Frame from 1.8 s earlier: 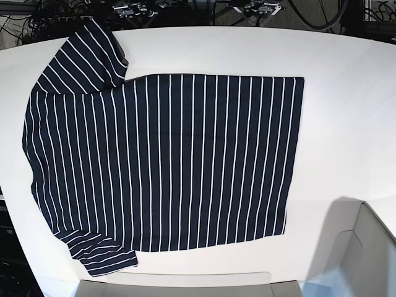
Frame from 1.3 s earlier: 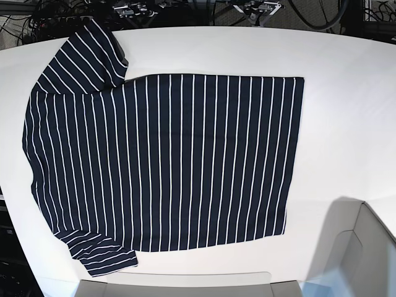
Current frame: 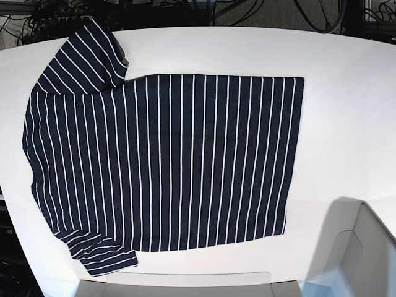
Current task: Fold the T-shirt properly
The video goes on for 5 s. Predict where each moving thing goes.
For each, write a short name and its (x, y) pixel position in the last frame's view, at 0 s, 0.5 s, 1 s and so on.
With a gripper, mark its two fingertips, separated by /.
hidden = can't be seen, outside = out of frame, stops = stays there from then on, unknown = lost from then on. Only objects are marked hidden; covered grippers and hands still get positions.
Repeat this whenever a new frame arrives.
navy white-striped T-shirt: (155, 157) (155, 157) (155, 157) (155, 157) (155, 157) (155, 157) (155, 157) (155, 157) (155, 157) (155, 156) (165, 148)
left gripper: outside outside (72, 27)/(78, 26) (52, 34)/(57, 33) (51, 51)/(57, 51) (66, 59)/(72, 58) (79, 64)/(85, 62) (79, 64)/(85, 62) (79, 64)/(85, 62) (81, 60)/(86, 58) (81, 54)/(85, 53)
right gripper: outside outside (286, 32)/(292, 32) (284, 36)/(290, 36) (284, 38)/(290, 38) (281, 49)/(291, 49) (282, 66)/(293, 65) (291, 81)/(297, 80) (292, 92)/(298, 93) (289, 102)/(293, 102) (299, 80)/(303, 81)

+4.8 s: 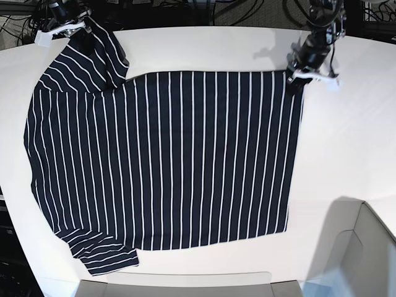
navy white-striped T-shirt: (156, 155) (179, 137) (179, 149) (178, 161) (178, 167) (179, 173) (180, 174) (180, 176) (180, 176) (180, 173) (181, 160)
left gripper: (84, 53)/(88, 52) (77, 55)/(81, 54) (72, 88)/(76, 86) (67, 121)/(70, 119) (64, 151)/(68, 149) (75, 171)/(79, 168) (82, 191)/(85, 188) (76, 196)/(91, 188) (65, 184)/(80, 177) (75, 160)/(80, 157) (82, 135)/(86, 132)
right gripper: (291, 93)/(295, 93) (311, 61)/(315, 62) (316, 88)/(320, 89) (321, 114)/(325, 116) (322, 134)/(325, 136) (317, 148)/(321, 150) (314, 155)/(318, 157) (313, 157)/(322, 165) (312, 153)/(321, 159) (295, 146)/(300, 148) (294, 118)/(298, 120)

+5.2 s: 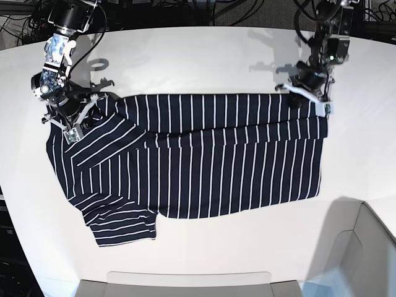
navy white-striped T-shirt: (181, 155) (184, 141) (173, 134) (177, 135) (194, 133) (209, 123) (208, 116) (204, 112) (204, 112) (203, 110) (202, 108)
left gripper: (84, 124)/(88, 122) (76, 119)/(80, 117) (74, 121)/(78, 118) (89, 118)/(93, 116) (119, 110)/(123, 107) (126, 96)/(130, 93) (101, 94)/(107, 90) (83, 120)/(97, 111) (88, 163)/(98, 157) (95, 149)/(99, 146) (94, 141)/(99, 138)
right gripper: (293, 107)/(298, 108) (301, 77)/(306, 79) (286, 86)/(293, 88) (273, 91)/(278, 93) (295, 86)/(299, 87) (316, 77)/(320, 78) (326, 70)/(331, 72) (329, 68)/(335, 70) (331, 82)/(339, 85) (334, 87)/(343, 90) (335, 96)/(344, 99)

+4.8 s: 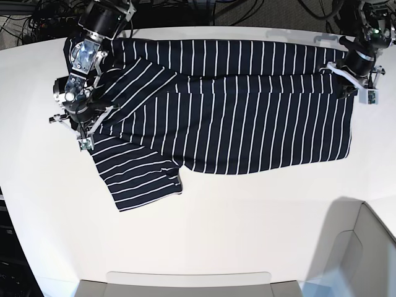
navy white-striped T-shirt: (202, 108) (202, 108) (203, 108) (203, 108) (204, 108) (204, 108) (204, 108) (207, 111) (208, 111) (209, 105) (208, 95)
left gripper: (93, 131)/(97, 128) (96, 158)/(103, 152) (100, 185)/(110, 176) (114, 197)/(126, 186) (121, 197)/(132, 186) (116, 196)/(127, 186) (118, 194)/(126, 186) (116, 202)/(120, 197) (116, 201)/(119, 198) (105, 185)/(109, 181) (93, 162)/(97, 159)
right gripper: (338, 95)/(347, 97) (331, 99)/(340, 101) (323, 103)/(333, 105) (320, 105)/(330, 106) (343, 157)/(351, 162) (337, 144)/(343, 153) (335, 142)/(339, 148) (341, 146)/(344, 150) (350, 144)/(354, 147) (353, 130)/(356, 133) (356, 114)/(359, 117)

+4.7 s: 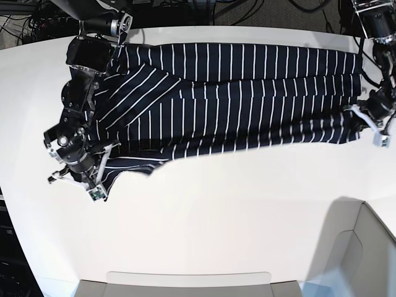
navy white-striped T-shirt: (209, 100) (208, 92) (209, 85) (209, 80) (204, 78) (205, 78) (205, 77) (206, 79) (207, 84) (208, 88) (208, 91)
left gripper: (97, 176)/(101, 173) (91, 152)/(95, 150) (88, 129)/(92, 126) (90, 109)/(94, 106) (90, 98)/(94, 95) (92, 96)/(97, 94) (95, 95)/(100, 93) (92, 95)/(99, 91) (80, 94)/(94, 89) (68, 94)/(89, 87) (42, 89)/(75, 84)
right gripper: (353, 123)/(356, 126) (358, 108)/(361, 112) (360, 93)/(364, 96) (357, 76)/(361, 79) (352, 64)/(356, 67) (354, 63)/(358, 66) (356, 62)/(360, 65) (358, 68)/(361, 71) (358, 84)/(361, 87) (358, 100)/(361, 104) (358, 108)/(361, 111)

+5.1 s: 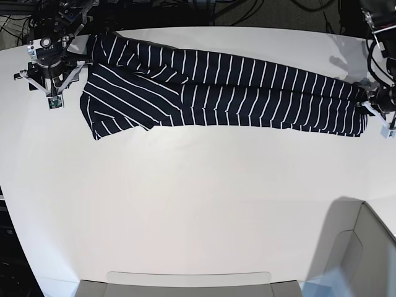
navy white-striped T-shirt: (208, 91) (228, 88) (211, 87) (200, 86) (197, 86) (197, 86) (196, 86) (196, 86) (207, 86) (203, 91) (166, 121)
left gripper: (35, 88)/(71, 83) (35, 88)/(72, 83) (39, 93)/(77, 86) (48, 98)/(85, 90) (48, 98)/(85, 90) (67, 91)/(95, 80) (86, 84)/(105, 71) (105, 77)/(114, 62) (154, 84)/(160, 73) (152, 94)/(156, 88) (130, 132)/(133, 127)
right gripper: (358, 108)/(361, 111) (377, 105)/(381, 108) (327, 101)/(330, 104) (258, 94)/(261, 97) (239, 98)/(243, 101) (236, 90)/(240, 95) (232, 82)/(237, 89) (228, 74)/(234, 84) (228, 74)/(233, 84) (251, 74)/(257, 83) (267, 76)/(276, 85)

